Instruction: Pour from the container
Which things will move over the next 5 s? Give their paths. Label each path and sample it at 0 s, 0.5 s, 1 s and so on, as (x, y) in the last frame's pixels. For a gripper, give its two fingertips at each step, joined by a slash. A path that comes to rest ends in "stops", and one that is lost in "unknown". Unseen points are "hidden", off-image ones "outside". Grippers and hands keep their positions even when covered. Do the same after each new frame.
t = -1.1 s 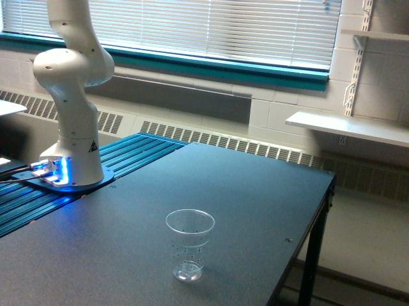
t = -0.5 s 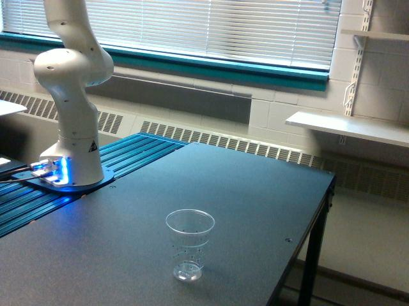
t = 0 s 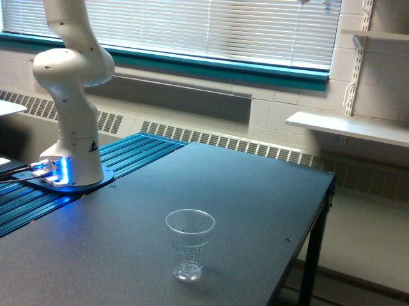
clear plastic cup: (303, 0) (311, 13) (282, 29) (245, 58) (224, 79) (204, 100) (187, 121) (184, 142) (186, 156) (194, 159) (194, 159)
red wrapped candies: hidden (298, 24) (269, 43) (232, 66) (214, 87) (196, 107) (181, 127) (177, 144) (179, 157) (188, 160) (189, 160)
gripper: outside (311, 11)/(311, 12) (279, 35)/(280, 36) (238, 60)/(241, 60) (210, 91)/(213, 91) (190, 106)/(193, 106) (180, 125)/(183, 125) (172, 143)/(176, 142) (176, 157)/(180, 156) (186, 157)/(189, 156) (187, 158)/(191, 156)

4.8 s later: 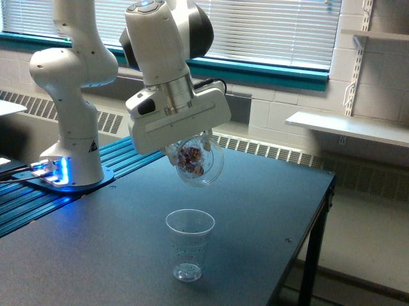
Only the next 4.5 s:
clear plastic cup: (196, 159) (191, 160) (190, 165) (191, 172) (193, 180) (195, 182) (196, 183) (199, 185) (195, 184) (194, 178)
red wrapped candies: (191, 160) (186, 160) (185, 165) (187, 171) (189, 178) (191, 179) (194, 181) (198, 184) (197, 193) (187, 254)
gripper: (188, 157)/(192, 156) (184, 159)/(187, 157) (179, 163)/(183, 161) (181, 175)/(184, 174) (186, 174)/(190, 172) (192, 171)/(195, 170) (192, 173)/(196, 172) (195, 178)/(199, 176) (194, 178)/(198, 176) (194, 172)/(197, 171)

